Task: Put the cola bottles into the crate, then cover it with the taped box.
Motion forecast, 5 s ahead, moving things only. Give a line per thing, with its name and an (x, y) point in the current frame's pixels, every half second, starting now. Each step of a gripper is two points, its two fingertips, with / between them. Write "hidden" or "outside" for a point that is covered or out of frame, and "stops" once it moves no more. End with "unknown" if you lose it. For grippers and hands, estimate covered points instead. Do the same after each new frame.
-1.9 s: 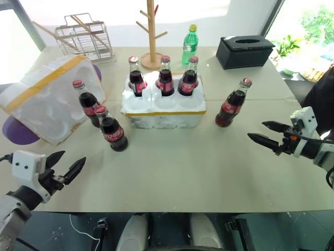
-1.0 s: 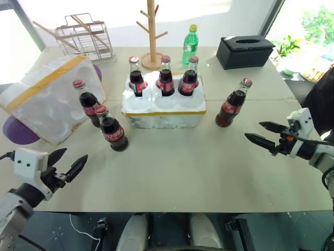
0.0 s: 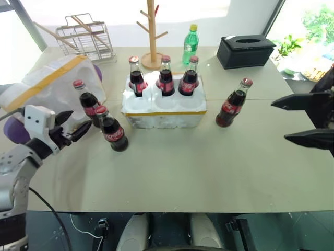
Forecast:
glass cola bottle: (90, 105) (90, 105) (90, 105) (90, 105) (91, 104) (90, 88) (122, 37) (161, 35) (173, 57) (173, 73) (171, 83)
left gripper: (73, 111)/(92, 121) (77, 108)/(95, 118) (80, 104)/(98, 116) (85, 101)/(101, 114) (89, 100)/(103, 112) (92, 84)/(105, 97) (128, 26)/(139, 45) (168, 24)/(177, 43) (176, 51)/(187, 62) (174, 66)/(186, 74) (174, 62)/(193, 72)
right gripper: (271, 105)/(284, 136) (266, 107)/(277, 138) (260, 109)/(270, 139) (256, 109)/(265, 139) (252, 107)/(260, 136) (249, 108)/(255, 136) (247, 108)/(250, 135) (250, 112)/(250, 138) (249, 113)/(248, 139) (248, 111)/(245, 136) (247, 111)/(242, 135)

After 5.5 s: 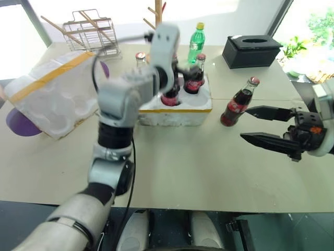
glass cola bottle: hidden (113, 130) (113, 130) (113, 130) (114, 128) (113, 77) (128, 80) (139, 92) stops
left gripper: (175, 59)/(200, 71) (130, 57)/(152, 72) (82, 87)/(98, 108) (101, 113)/(114, 135) (117, 118)/(128, 133) (119, 71)/(132, 87) (132, 73)/(144, 90) (138, 77)/(151, 94) (146, 83)/(152, 109) (163, 98)/(169, 125) (162, 98)/(169, 124)
right gripper: (245, 110)/(240, 134) (243, 108)/(239, 132) (240, 107)/(238, 130) (238, 106)/(237, 128) (236, 107)/(234, 130) (235, 108)/(233, 130) (234, 107)/(232, 129) (242, 109)/(235, 127) (256, 112)/(242, 123) (245, 105)/(230, 112) (236, 99)/(222, 104)

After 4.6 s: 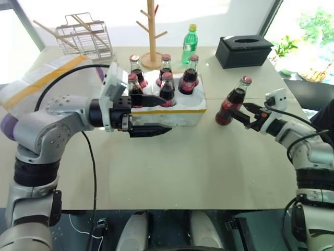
glass cola bottle: (234, 104) (234, 97) (210, 65) (200, 79) (194, 88) (192, 92) stops
white foam box with yellow tape: (53, 98) (53, 98) (53, 98) (53, 98) (53, 98) (53, 98) (53, 98) (53, 90) (53, 69) (100, 44) (176, 48)
left gripper: (167, 101)/(172, 128) (161, 98)/(168, 123) (146, 95)/(156, 117) (118, 105)/(129, 128) (85, 117)/(98, 141) (23, 140)/(40, 162) outside (27, 118)/(29, 122) (29, 102)/(31, 107) (60, 65)/(62, 69) (109, 39)/(111, 44)
right gripper: (243, 104)/(228, 110) (234, 98)/(221, 103) (208, 71)/(193, 78) (213, 77)/(202, 90) (226, 80)/(220, 100) (218, 82)/(222, 115) (207, 88)/(212, 121) (213, 92)/(215, 123) (220, 94)/(219, 122) (228, 96)/(223, 121) (238, 96)/(230, 117)

